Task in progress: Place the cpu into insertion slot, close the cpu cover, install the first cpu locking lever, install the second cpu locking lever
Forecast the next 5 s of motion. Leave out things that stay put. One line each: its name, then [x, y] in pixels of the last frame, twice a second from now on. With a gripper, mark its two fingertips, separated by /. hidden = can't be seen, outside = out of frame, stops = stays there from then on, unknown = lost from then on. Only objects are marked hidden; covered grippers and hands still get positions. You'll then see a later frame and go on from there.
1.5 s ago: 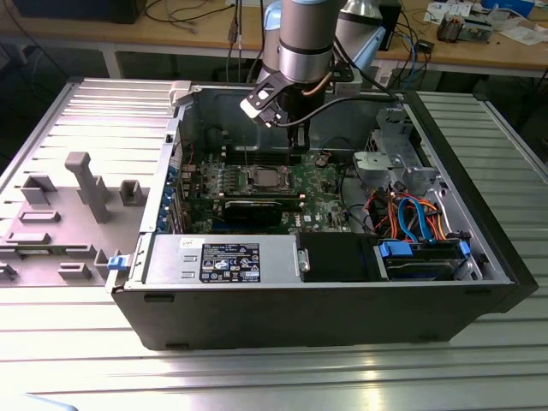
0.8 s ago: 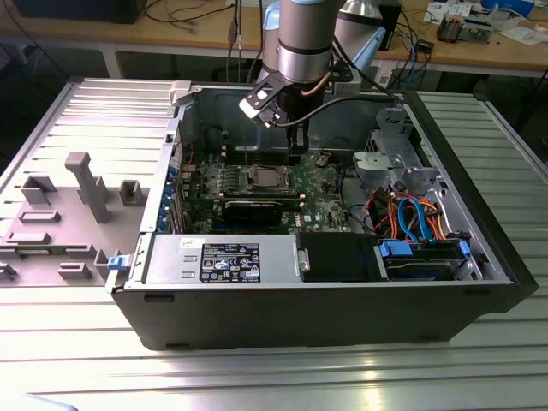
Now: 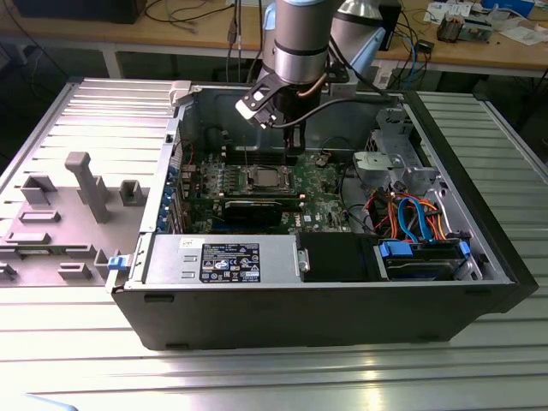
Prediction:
metal CPU socket cover: [253, 176] [253, 176] [253, 176] [253, 176] [253, 176] [253, 176] [254, 176] [255, 176] [256, 176] [258, 177] [265, 178]
gripper: [290, 162]/[290, 162] [287, 165]/[287, 164] [285, 166]/[285, 166] [277, 167]/[277, 167] [267, 169]/[267, 168] [261, 170]/[261, 170] [258, 173]/[258, 173] [257, 177]/[257, 177] [257, 177]/[257, 177] [261, 177]/[261, 177] [269, 177]/[269, 177]

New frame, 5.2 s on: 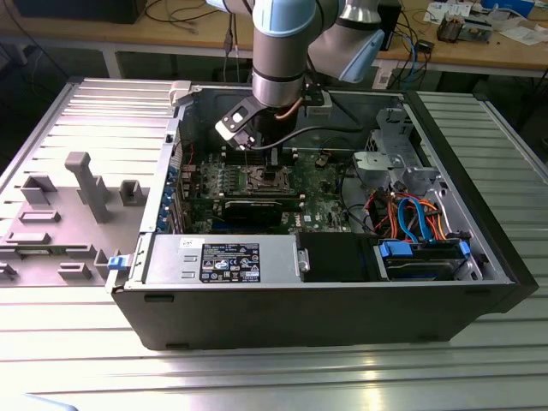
gripper: [269, 177]/[269, 177] [269, 177]/[269, 177] [269, 177]/[269, 177] [269, 177]/[269, 177] [269, 174]/[269, 174] [269, 168]/[269, 168] [270, 164]/[270, 163] stops

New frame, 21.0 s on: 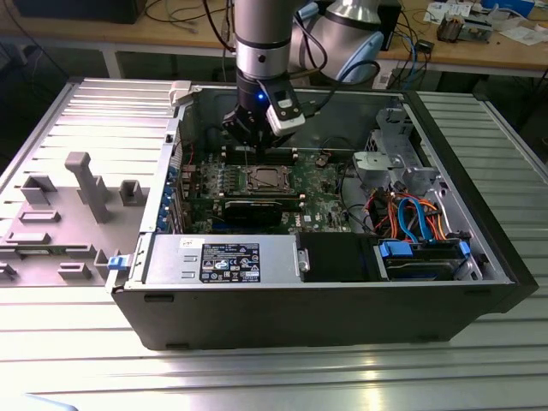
gripper: [260, 161]/[259, 161] [256, 161]/[256, 161] [253, 161]/[252, 161] [250, 161]/[250, 161] [245, 161]/[245, 161] [242, 161]/[242, 161] [241, 161]/[241, 161] [240, 161]/[239, 161] [238, 159]/[238, 159] [237, 155]/[237, 155] [237, 153]/[237, 153]

